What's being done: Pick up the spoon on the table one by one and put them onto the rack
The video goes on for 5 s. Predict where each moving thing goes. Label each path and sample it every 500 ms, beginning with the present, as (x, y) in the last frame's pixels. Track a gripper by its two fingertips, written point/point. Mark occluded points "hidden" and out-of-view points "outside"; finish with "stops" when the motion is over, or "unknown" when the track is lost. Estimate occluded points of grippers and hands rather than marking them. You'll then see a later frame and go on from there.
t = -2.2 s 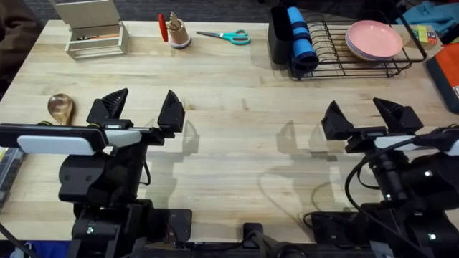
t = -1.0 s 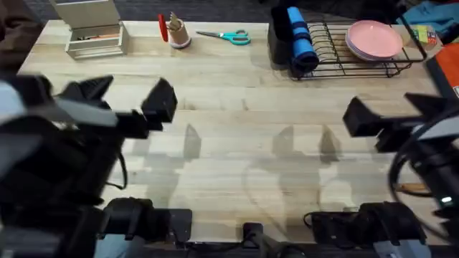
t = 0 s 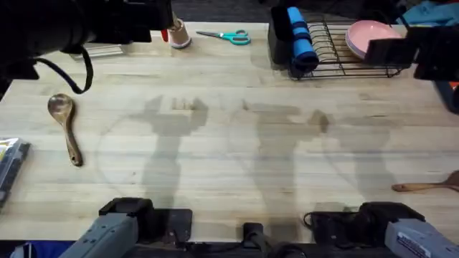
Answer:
robot's right gripper: (376, 51)/(427, 55) (454, 69)/outside outside outside outside outside outside outside (450, 168)/outside (448, 167)/outside (440, 169)/(452, 204)

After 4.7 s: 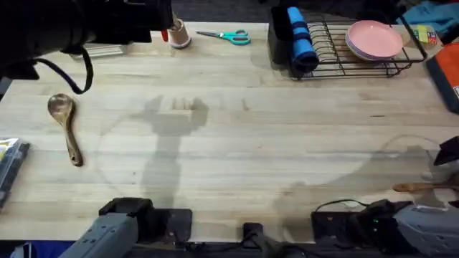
wooden spatula spoon: (441, 185) (441, 185) (440, 183) (438, 182) (438, 181) (441, 165) (425, 127) (383, 63) (346, 24) (324, 1) hidden
robot's right gripper: (446, 166)/outside (438, 168)/(447, 203) (439, 173)/(443, 191) (441, 184)/(441, 184) (442, 183)/(442, 183) (445, 172)/(445, 172) (426, 123)/(426, 124) (386, 58)/(386, 58) outside outside outside

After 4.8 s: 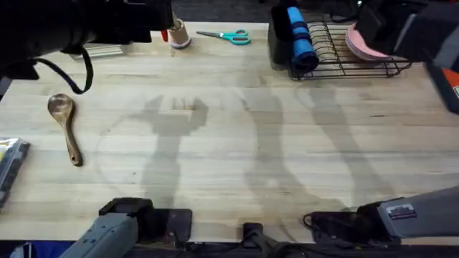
wooden spatula spoon: hidden hidden (288, 1) (287, 2) (285, 4) (284, 5) (279, 8) (273, 10) stops
robot's right gripper: outside outside outside outside (290, 6)/(290, 6) (286, 10)/(292, 10) (281, 13)/(297, 11) (280, 21)/(301, 18) (291, 10)/(318, 5) (307, 28)/(349, 19) (318, 26)/(364, 17)

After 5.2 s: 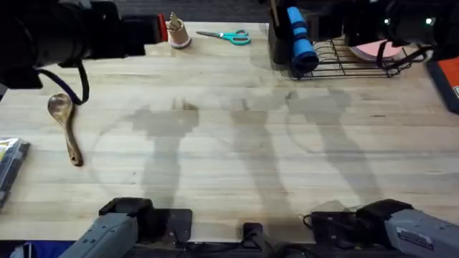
round wooden spoon: (66, 125) (66, 125) (66, 125) (66, 125) (66, 125) (66, 125) (66, 125) (66, 125) (68, 124) (58, 105) (75, 60)
robot's left gripper: (94, 33)/(145, 30) (37, 94)/(85, 70) (17, 111)/(65, 81) (44, 116)/(85, 89) (22, 124)/(61, 102) (38, 128)/(75, 113) (42, 128)/(75, 110) (52, 134)/(80, 116) (66, 124)/(67, 123) (57, 104)/(57, 104) (75, 63)/(75, 63)

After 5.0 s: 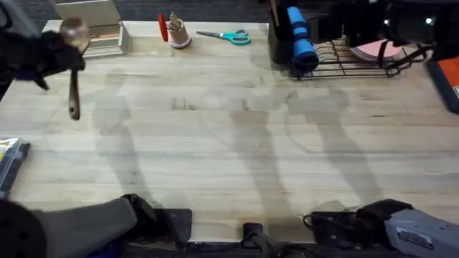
round wooden spoon: (75, 60) (135, 37) (176, 25) (214, 15) (239, 10) (258, 7) (273, 5) (277, 5) (280, 3) (281, 6) (282, 16)
robot's left gripper: (75, 63)/(75, 63) (136, 41)/(136, 41) (189, 22)/(189, 22) outside outside outside outside outside outside outside (285, 11)/(285, 11)
robot's right gripper: (319, 21)/(365, 10) (319, 21)/(365, 10) (319, 22)/(365, 11) (319, 23)/(365, 11) (318, 30)/(364, 18) (318, 35)/(363, 23) (318, 39)/(363, 27) stops

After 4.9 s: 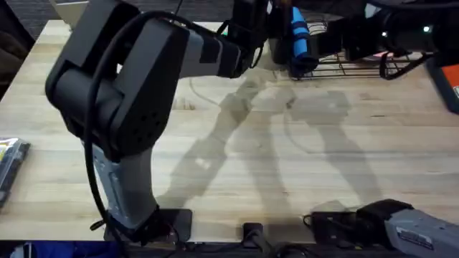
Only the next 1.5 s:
robot's left gripper: (285, 8)/(286, 8) (284, 13)/(284, 13) (278, 18)/(287, 17) (268, 22)/(299, 20)

